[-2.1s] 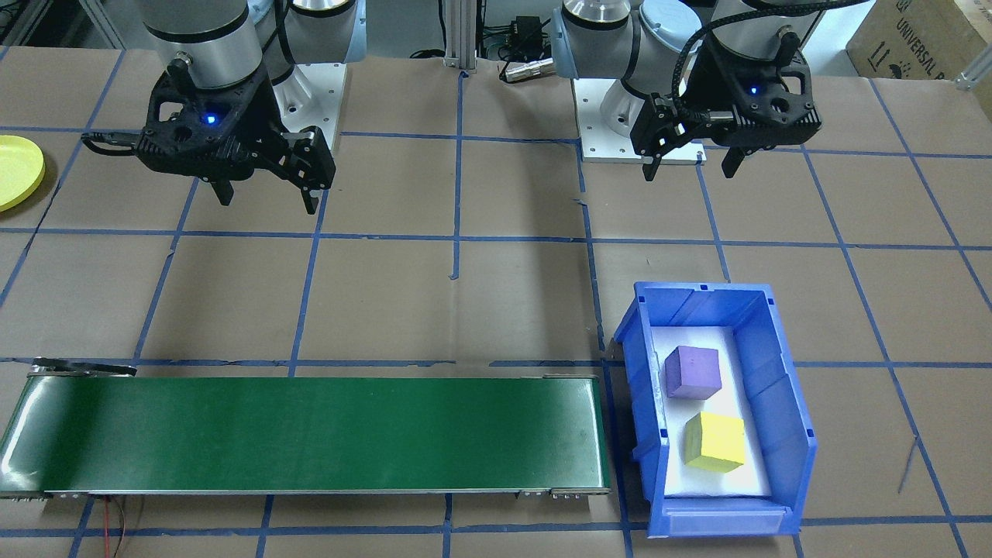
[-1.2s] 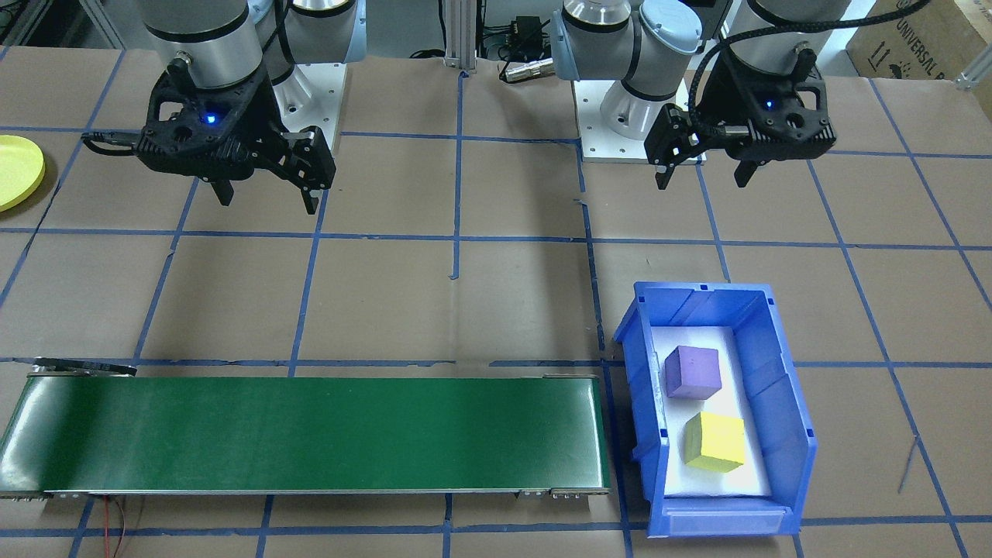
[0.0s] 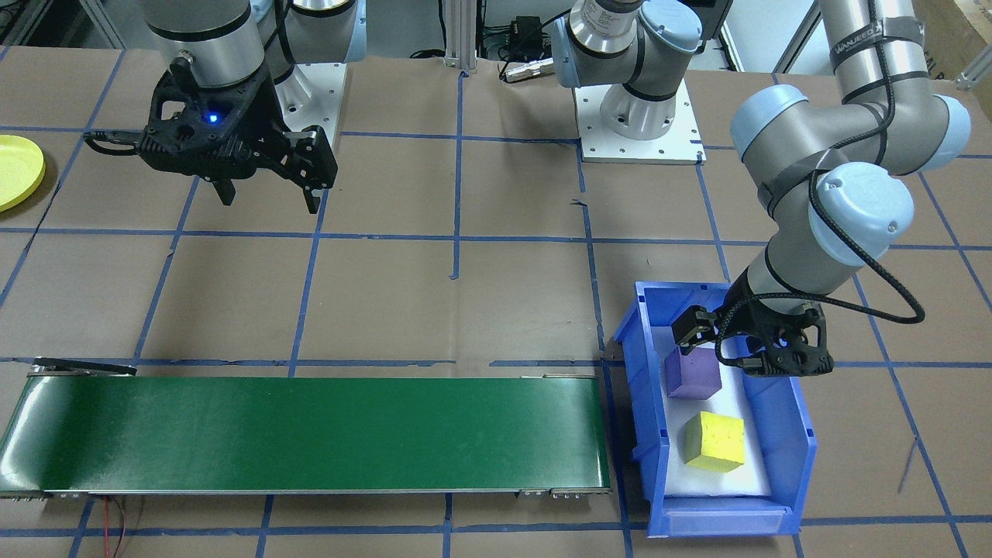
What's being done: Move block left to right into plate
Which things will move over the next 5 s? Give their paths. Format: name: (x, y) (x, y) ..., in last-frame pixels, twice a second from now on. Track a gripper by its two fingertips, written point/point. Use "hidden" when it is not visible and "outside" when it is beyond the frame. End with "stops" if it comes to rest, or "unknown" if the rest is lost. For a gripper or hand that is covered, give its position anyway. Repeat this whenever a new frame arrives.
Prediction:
purple block: (693, 372) (693, 372) (699, 371) (715, 369) (731, 367) (719, 372) (646, 392) (579, 411) (559, 423) (535, 423) (511, 423)
left gripper: (228, 205)/(313, 212) (228, 205)/(313, 212) (228, 205)/(313, 212) (229, 205)/(314, 212) (230, 205)/(315, 211) (230, 204)/(316, 210) (228, 201)/(314, 207) (227, 199)/(313, 205) (229, 200)/(314, 206) (217, 209)/(302, 216) (205, 218)/(290, 226)
right gripper: (685, 353)/(750, 367) (677, 365)/(737, 381) (676, 370)/(734, 386) (689, 365)/(749, 374) (702, 360)/(765, 362) (689, 362)/(751, 361) (618, 381)/(678, 385) (555, 396)/(614, 406) (547, 388)/(614, 406) (612, 402)/(685, 419) (678, 416)/(756, 432)

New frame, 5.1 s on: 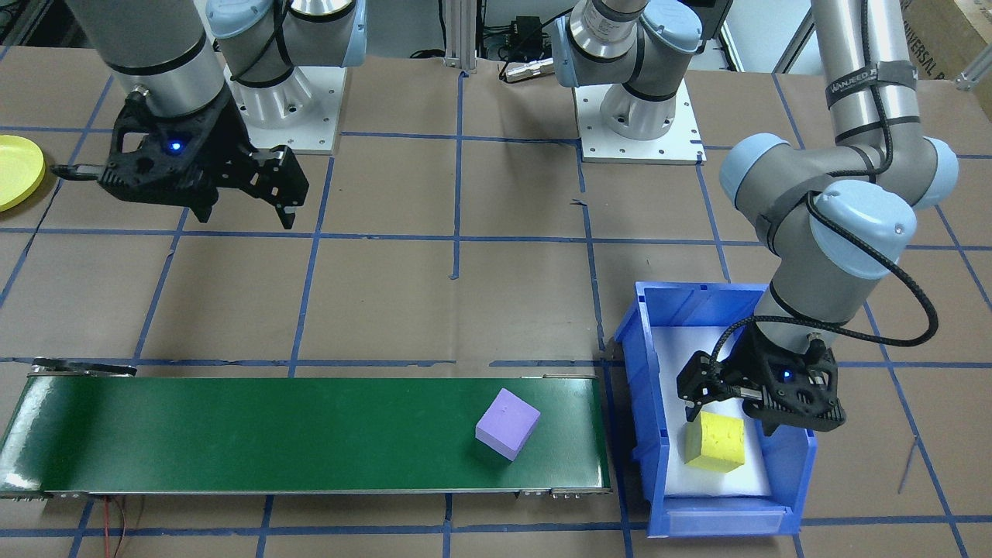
purple block: (507, 423) (482, 423) (456, 423) (431, 423) (406, 423) (383, 423) (363, 424) (343, 424) (318, 425) (285, 425) (260, 425)
yellow block: (715, 442) (715, 442) (717, 447) (710, 449) (673, 440) (636, 434) (599, 432) (562, 430) (526, 429) (494, 429) (470, 430)
left gripper: (203, 220)/(288, 228) (129, 295)/(208, 301) (94, 345)/(169, 348) (73, 383)/(144, 384) (79, 391)/(148, 394) (84, 397)/(150, 402) stops
right gripper: (690, 418)/(769, 434) (686, 426)/(748, 445) (692, 436)/(746, 451) (689, 442)/(738, 453) (654, 433)/(707, 441) (625, 424)/(683, 431) (606, 416)/(672, 425) (587, 408)/(660, 419) (602, 352)/(683, 363) (681, 211)/(765, 217) (682, 197)/(767, 203)

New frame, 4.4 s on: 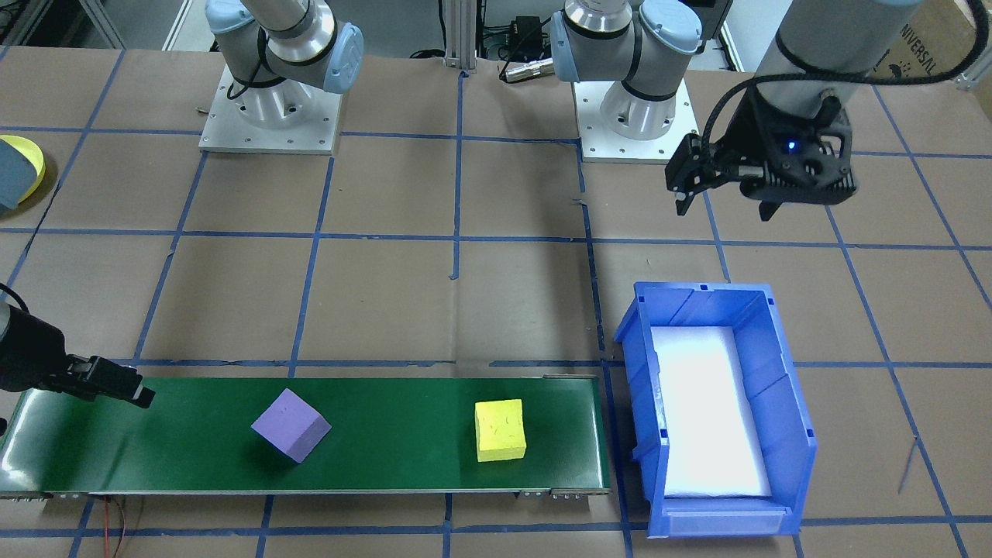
purple block: (290, 425) (265, 425) (240, 425) (216, 425) (192, 425) (168, 425) (150, 425) (132, 424) (110, 422) (87, 419) hidden
yellow block: (499, 429) (475, 430) (451, 430) (427, 431) (403, 431) (379, 431) (360, 431) (339, 431) (311, 431) (283, 431) (256, 431)
left gripper: (84, 398)/(150, 405) (84, 398)/(150, 405) (84, 398)/(150, 406) (85, 399)/(150, 408) (92, 403)/(146, 414) (99, 407)/(143, 420) (101, 411)/(140, 427) (95, 411)/(135, 429) (85, 408)/(125, 423) (75, 404)/(115, 417) outside
right gripper: (680, 214)/(764, 220) (682, 200)/(766, 205) (684, 186)/(769, 191) (685, 175)/(770, 180) (684, 177)/(768, 180) (683, 178)/(767, 181) (681, 177)/(765, 181) (679, 180)/(762, 185) (675, 192)/(757, 197) (671, 204)/(752, 209) (672, 217)/(755, 222)

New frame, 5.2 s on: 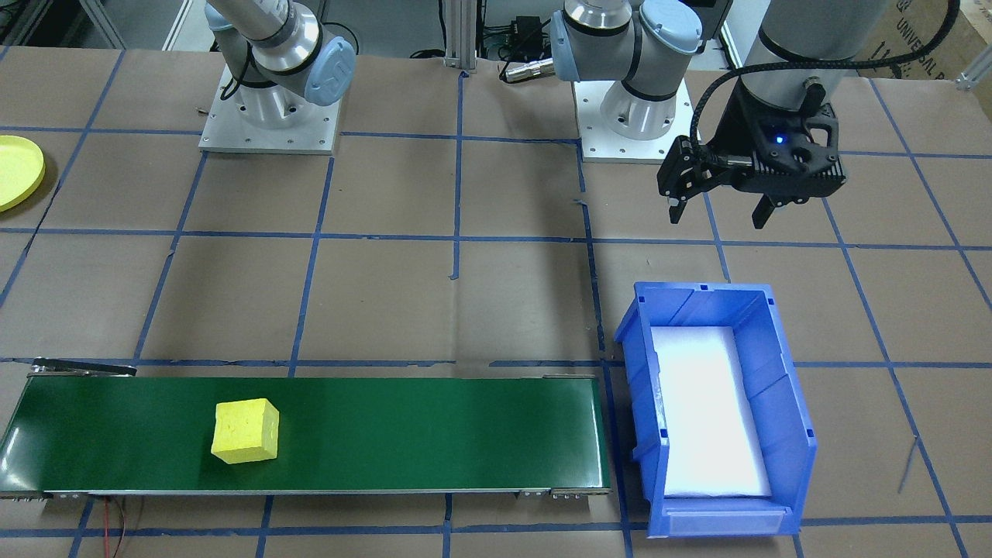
yellow block: (245, 431) (220, 431) (194, 431) (168, 431) (142, 431) (116, 431) (89, 431) (69, 431) (49, 426) (27, 416) (6, 408)
left gripper: outside outside outside outside outside outside (12, 425)/(76, 415) (16, 432)/(86, 423) (14, 431)/(81, 420) (7, 420)/(59, 407) (0, 411)/(39, 395)
right gripper: (674, 223)/(758, 228) (669, 239)/(752, 244) (663, 254)/(745, 260) (659, 236)/(743, 243) (657, 215)/(742, 222) (656, 202)/(740, 209) (656, 189)/(738, 196) stops

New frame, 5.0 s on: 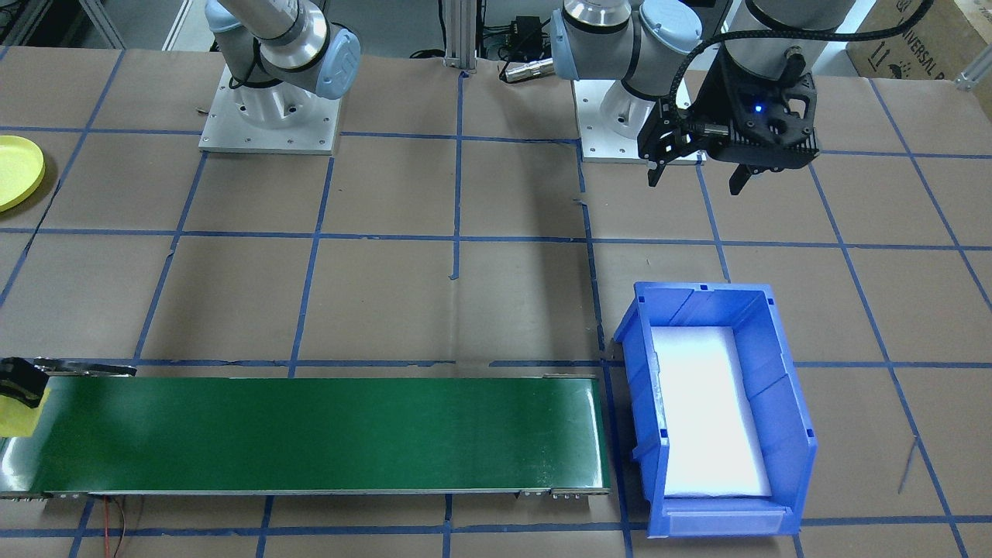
yellow block: (6, 408) hidden hidden hidden hidden (2, 164) stops
left gripper: (0, 411)/(39, 395) outside outside outside outside outside outside (11, 168)/(55, 185) (106, 172)/(176, 189) (161, 175)/(244, 192) (166, 177)/(248, 194)

